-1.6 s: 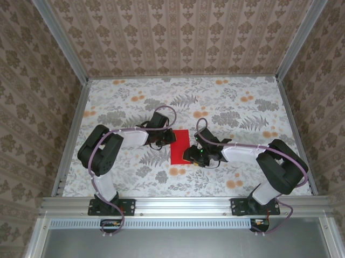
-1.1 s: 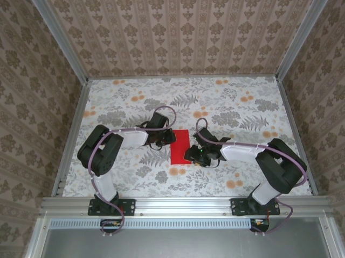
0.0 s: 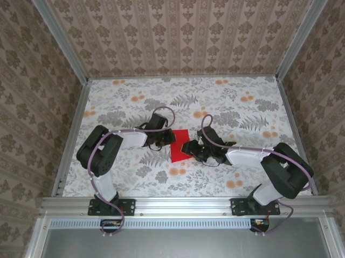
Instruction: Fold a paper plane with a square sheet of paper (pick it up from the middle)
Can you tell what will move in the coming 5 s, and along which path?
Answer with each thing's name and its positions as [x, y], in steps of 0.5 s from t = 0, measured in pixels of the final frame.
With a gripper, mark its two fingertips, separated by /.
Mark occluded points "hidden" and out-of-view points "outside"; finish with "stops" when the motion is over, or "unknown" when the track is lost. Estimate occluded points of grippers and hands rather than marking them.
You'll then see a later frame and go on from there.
robot's right gripper: [182, 151]/[188, 155] [184, 153]/[188, 156] [190, 157]/[190, 157] [182, 152]/[182, 152] [180, 149]/[180, 149] [179, 149]/[179, 149] [178, 149]/[178, 150] [178, 149]/[178, 150] [178, 150]/[178, 150] [177, 150]/[178, 151] [174, 149]/[178, 151]

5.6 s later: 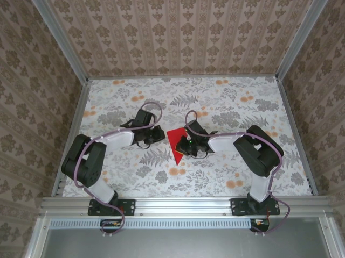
robot's left gripper: [162, 137]/[163, 137] [172, 144]/[172, 144] [173, 148]/[173, 148] [173, 150]/[173, 150] [173, 150]/[173, 150] [173, 150]/[173, 150] [173, 150]/[173, 150] [173, 150]/[173, 150] [173, 150]/[173, 150] [169, 149]/[171, 149] [172, 156]/[172, 156]
robot's right gripper: [177, 150]/[178, 151] [177, 151]/[177, 151] [177, 151]/[177, 151] [177, 151]/[177, 151] [178, 158]/[178, 158] [177, 162]/[177, 162] [176, 163]/[176, 163] [177, 160]/[177, 160] [178, 154]/[178, 154] [179, 155]/[179, 155] [177, 153]/[177, 153]

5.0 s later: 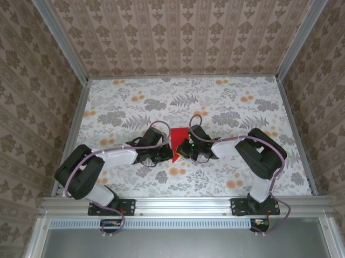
red folded paper: [180, 142] [181, 141] [181, 141] [181, 141] [181, 141] [181, 141] [180, 141] [181, 141] [182, 140] [183, 138] [184, 136]
robot's left gripper: [172, 156]/[172, 156] [173, 158]/[173, 158] [172, 157]/[173, 157] [172, 157]/[172, 157] [172, 157]/[172, 157] [171, 157]/[172, 156] [172, 145]/[174, 144] [171, 146]/[171, 146] [170, 147]/[170, 147] [169, 147]/[170, 147] [164, 138]/[174, 137]
robot's right gripper: [177, 153]/[177, 153] [177, 152]/[177, 152] [183, 148]/[183, 148] [189, 142]/[189, 142] [181, 149]/[181, 149] [192, 140]/[192, 140] [192, 140]/[197, 144] [190, 143]/[195, 147] [187, 144]/[191, 147] [187, 144]/[188, 145] [189, 138]/[189, 138]

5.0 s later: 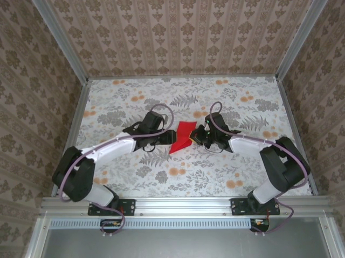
red folded paper: [184, 136] [185, 138] [186, 140] [186, 142] stops
robot's left gripper: [164, 137]/[174, 137] [172, 141]/[180, 147] [174, 144]/[180, 151] [178, 146]/[179, 147] [180, 148]/[180, 149] [181, 150]/[181, 150] [181, 150]/[181, 150] [181, 150]/[182, 150] [180, 150]/[183, 150] [174, 147]/[177, 147] [181, 150]/[183, 150]
robot's right gripper: [189, 138]/[190, 138] [188, 142]/[188, 142] [189, 141]/[189, 141] [188, 139]/[190, 143] [192, 133]/[198, 140] [188, 143]/[192, 146] [186, 144]/[191, 147] stops

